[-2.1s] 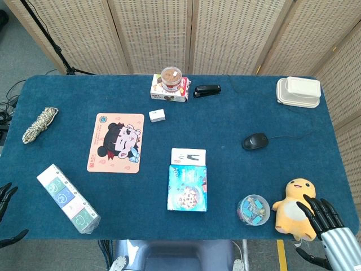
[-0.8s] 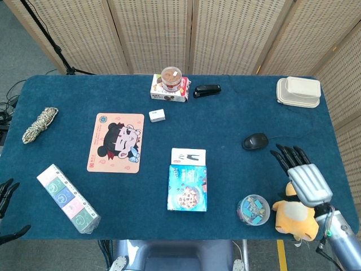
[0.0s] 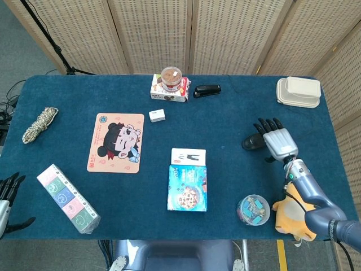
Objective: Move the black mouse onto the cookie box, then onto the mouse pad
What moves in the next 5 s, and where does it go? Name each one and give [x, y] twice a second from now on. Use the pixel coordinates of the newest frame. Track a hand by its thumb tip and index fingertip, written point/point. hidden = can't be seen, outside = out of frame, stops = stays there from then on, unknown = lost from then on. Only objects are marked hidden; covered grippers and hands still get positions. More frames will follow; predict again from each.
black wired mouse: [255, 141] [255, 141] [255, 141] [254, 141] [247, 142] [224, 149] [188, 165] [170, 181] [174, 191] [180, 185] [181, 184]
right robot hand: [266, 160]/[254, 125] [261, 157]/[249, 125] [261, 154]/[250, 127] [258, 151]/[249, 130] [251, 152]/[242, 133] [229, 158]/[217, 140] [192, 172]/[176, 158] [175, 188]/[154, 178] [180, 198]/[157, 191] [185, 194]/[164, 185] [187, 193]/[167, 182]

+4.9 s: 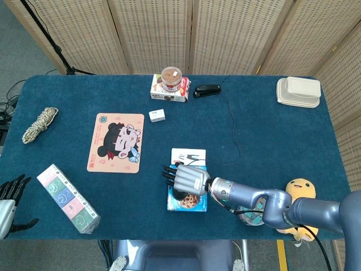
black wired mouse: [181, 184] [181, 184] [181, 184] [181, 184] [181, 184] [181, 184] [181, 184] [183, 185] [184, 184] [169, 168] [133, 140]
left robot hand: [38, 220]/[31, 178] [39, 220]/[32, 178] [43, 215]/[41, 173] [76, 192]/[92, 160] [133, 178]/[154, 165] [166, 183]/[186, 173] [181, 191]/[199, 178] [182, 195]/[204, 183] [178, 193]/[195, 183] [163, 177]/[179, 166] [126, 149]/[142, 136]
right robot hand: [187, 193]/[166, 183] [190, 191]/[168, 178] [253, 154]/[224, 124] [306, 182]/[303, 141] [320, 200]/[332, 158] [327, 197]/[342, 155] [329, 196]/[345, 154] [330, 195]/[347, 153] [330, 196]/[347, 154] [327, 197]/[343, 155] [322, 198]/[334, 157]

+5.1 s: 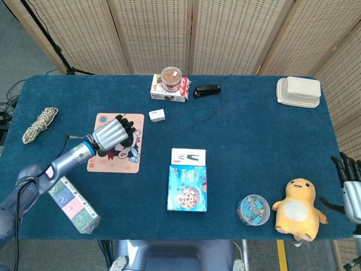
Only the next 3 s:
black wired mouse: [126, 134] [118, 143] [113, 148] [116, 143] stops
left robot hand: [119, 143]/[135, 130] [112, 152]/[127, 139] [107, 158]/[121, 145] [110, 152]/[124, 141] [111, 150]/[125, 138] [111, 151]/[129, 134] [107, 151]/[127, 131]
right robot hand: [320, 198]/[332, 157] [316, 198]/[327, 157] [314, 199]/[324, 159] [312, 200]/[320, 160] stops

